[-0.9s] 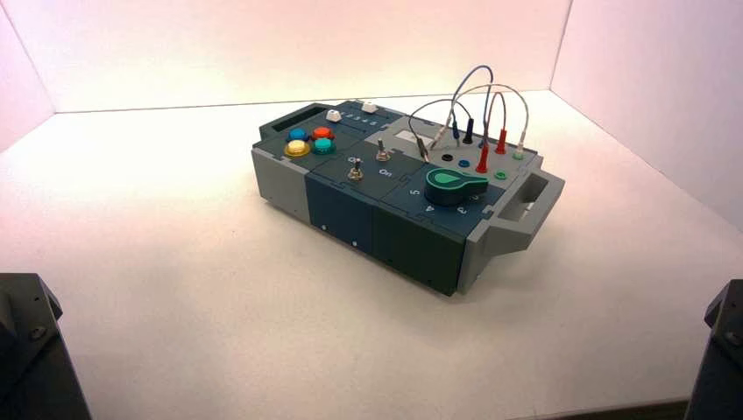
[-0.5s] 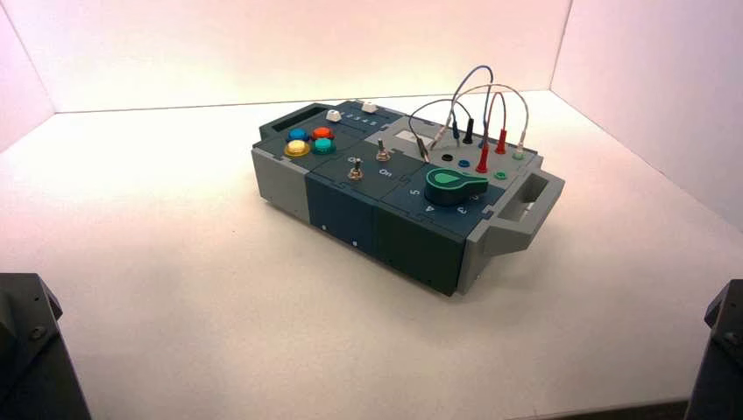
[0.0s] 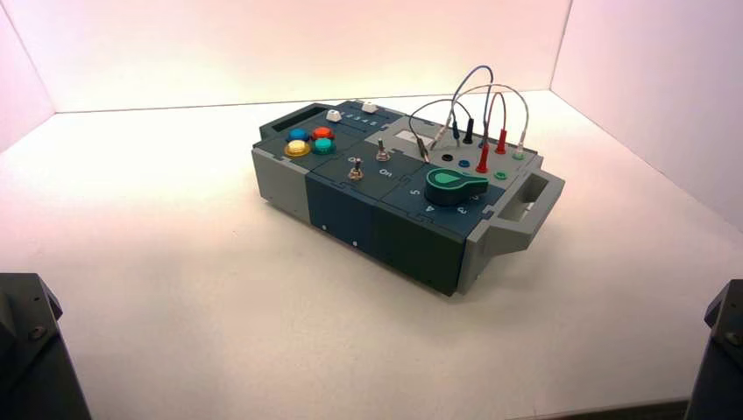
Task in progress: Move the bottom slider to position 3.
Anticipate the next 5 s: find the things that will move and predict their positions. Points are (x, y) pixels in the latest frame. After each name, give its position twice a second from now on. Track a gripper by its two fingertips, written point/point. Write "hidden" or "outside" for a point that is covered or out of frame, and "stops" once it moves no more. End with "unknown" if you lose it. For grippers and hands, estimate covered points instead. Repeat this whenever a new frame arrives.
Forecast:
robot's left gripper: outside outside (279, 40)/(279, 40) (309, 92)/(309, 92) (319, 102)/(319, 102) (319, 104)/(320, 104) (323, 105)/(324, 105) (330, 107)/(330, 107) (332, 109)/(332, 109) (335, 110)/(335, 110) (339, 111)/(339, 111)

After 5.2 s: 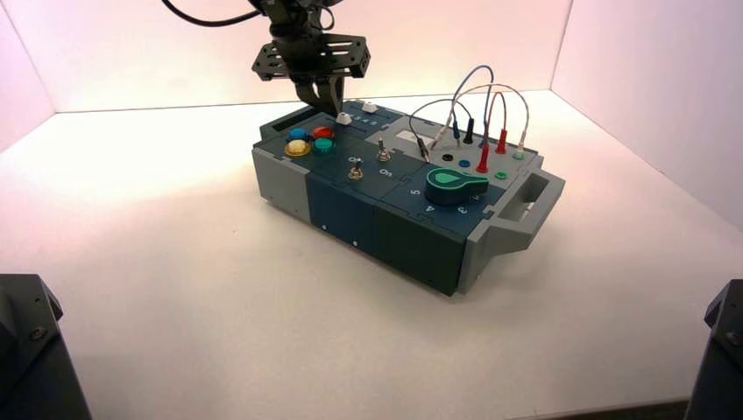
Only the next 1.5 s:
robot's left gripper: (339, 111)/(339, 111) (341, 114)/(341, 114) (341, 115)/(341, 115) (310, 85)/(310, 85)

